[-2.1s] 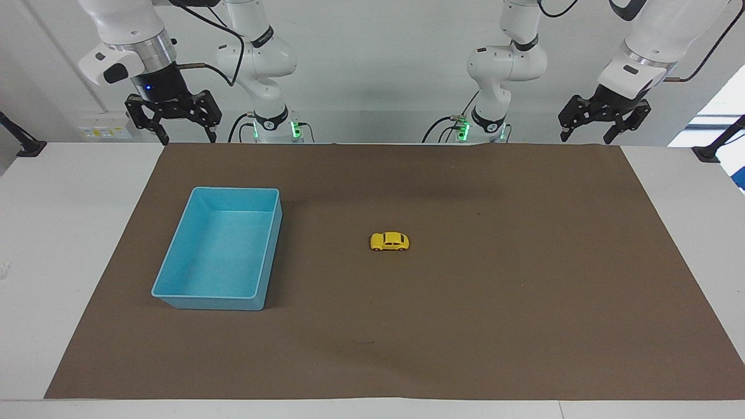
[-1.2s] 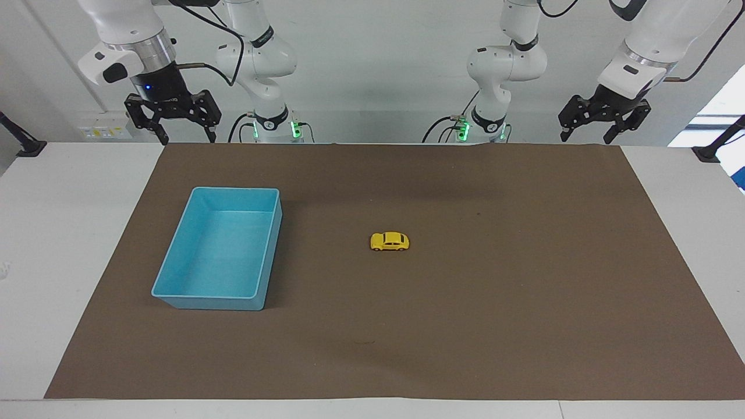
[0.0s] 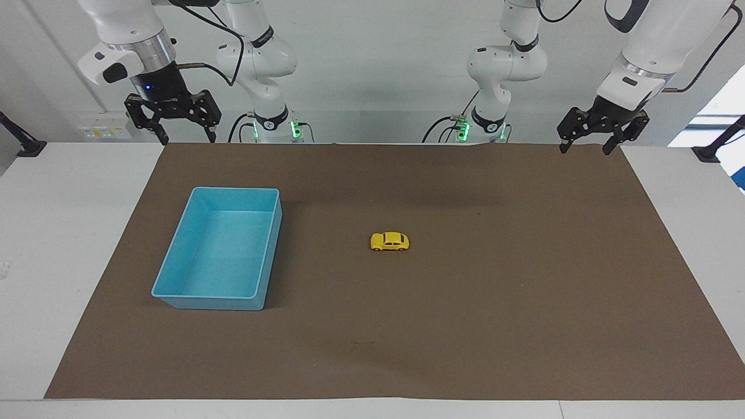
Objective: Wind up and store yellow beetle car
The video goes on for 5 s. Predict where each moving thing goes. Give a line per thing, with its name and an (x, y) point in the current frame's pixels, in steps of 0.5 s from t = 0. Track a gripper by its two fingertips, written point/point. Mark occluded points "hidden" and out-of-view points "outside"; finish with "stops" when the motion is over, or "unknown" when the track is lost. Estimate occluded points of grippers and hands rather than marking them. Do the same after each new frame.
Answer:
robot's left gripper: (565, 151)/(604, 151) (550, 171)/(587, 167) (538, 194)/(565, 180) (516, 216)/(527, 193) (481, 240)/(473, 211) (445, 257)/(433, 229) (401, 253)/(394, 225) (398, 257)/(390, 230) (395, 255)/(388, 231) (393, 253)/(387, 233) (391, 250)/(388, 237)

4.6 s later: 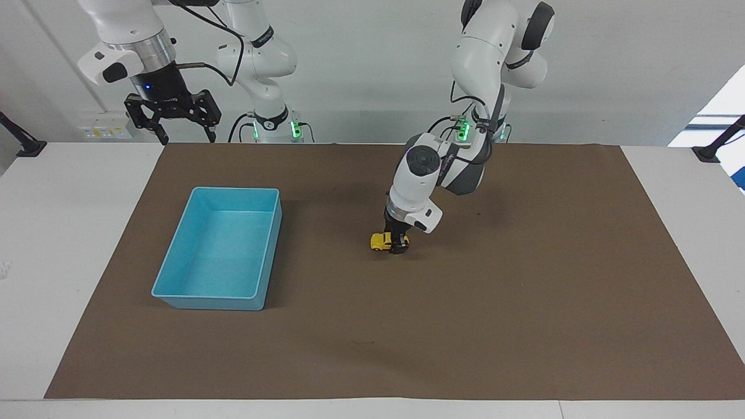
yellow toy beetle car: (390, 241) (390, 242) (404, 243) (417, 243) (428, 243) (418, 244) (353, 246) (296, 250) stops
robot's left gripper: (393, 253)/(387, 233) (392, 250)/(388, 237) (401, 250)/(398, 237) (420, 251)/(416, 237) (431, 251)/(428, 237) (439, 255)/(433, 231) (444, 249)/(436, 220) (449, 248)/(445, 219) (477, 243)/(478, 215) (508, 223)/(521, 200) (532, 194)/(556, 181)

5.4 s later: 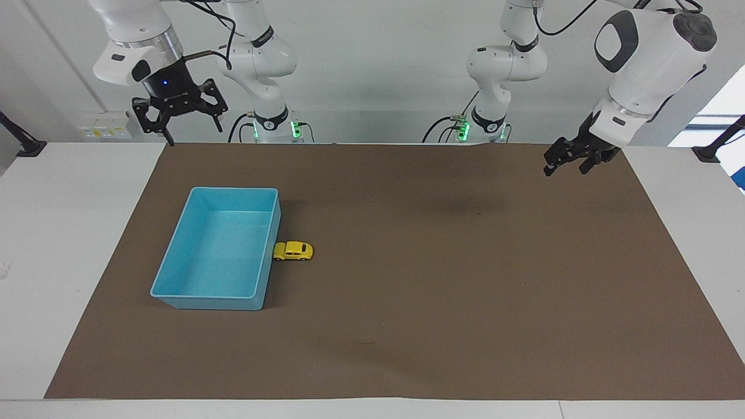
robot's left gripper: (548, 174)/(580, 171) (565, 153)/(604, 151) (569, 145)/(609, 143) (574, 144)/(613, 141) (573, 143)/(612, 141) (573, 142)/(613, 140) (576, 142)/(616, 140) stops
robot's right gripper: (173, 142)/(218, 130) (189, 149)/(227, 128) (210, 162)/(238, 135) (231, 184)/(249, 154) (261, 204)/(272, 173) (269, 219)/(274, 187) (276, 226)/(279, 195) (290, 238)/(291, 208) (292, 245)/(294, 216) (295, 255)/(296, 227) (295, 259)/(296, 232)

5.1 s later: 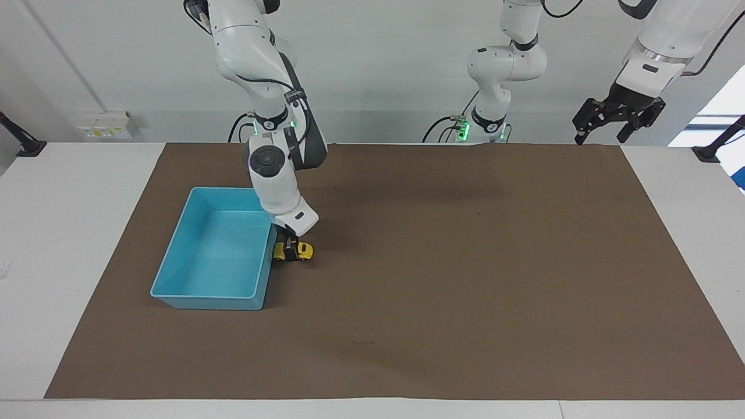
yellow toy beetle car: (293, 250) (293, 249) (297, 249) (303, 246) (291, 239) (262, 230) (239, 227) (230, 226) (228, 232) (230, 238) (232, 241)
robot's right gripper: (295, 259)/(296, 232) (295, 255)/(296, 239) (296, 255)/(297, 242) (305, 254)/(307, 240) (302, 243)/(304, 228) (261, 237)/(264, 222) (233, 233)/(235, 218) (231, 231)/(233, 218) (228, 236)/(230, 223) (231, 243)/(233, 230) (232, 247)/(234, 234)

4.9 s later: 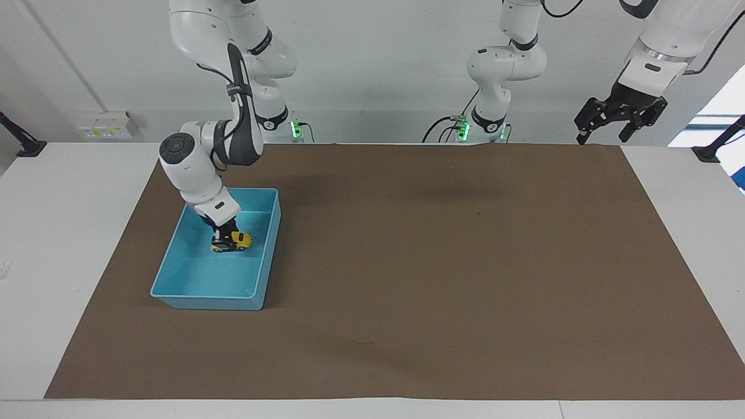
robot's right gripper: (232, 246)/(234, 234) (233, 247)/(235, 235) (232, 251)/(235, 232) (230, 254)/(235, 227) (227, 254)/(232, 226) (218, 249)/(225, 219) (217, 249)/(225, 220) (217, 248)/(227, 218) (211, 226)/(227, 196) (208, 209)/(233, 181) (203, 198)/(238, 175)

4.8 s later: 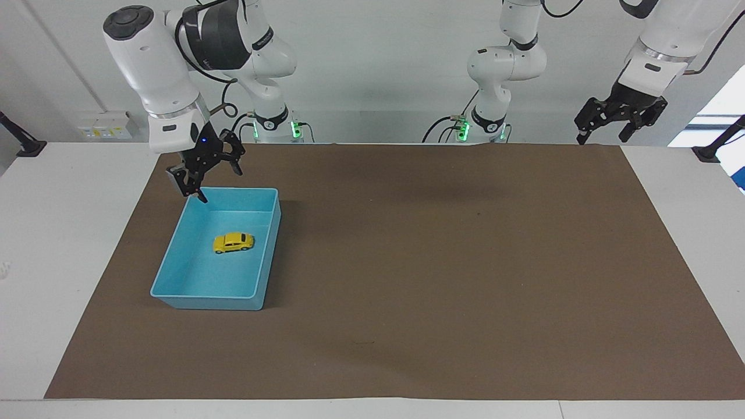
robot's right gripper: (205, 199)/(237, 175) (199, 188)/(238, 169) (182, 176)/(223, 162) (166, 161)/(208, 156) (182, 151)/(223, 150) (178, 148)/(220, 148) (179, 149)/(221, 149) (178, 148)/(220, 149) stops

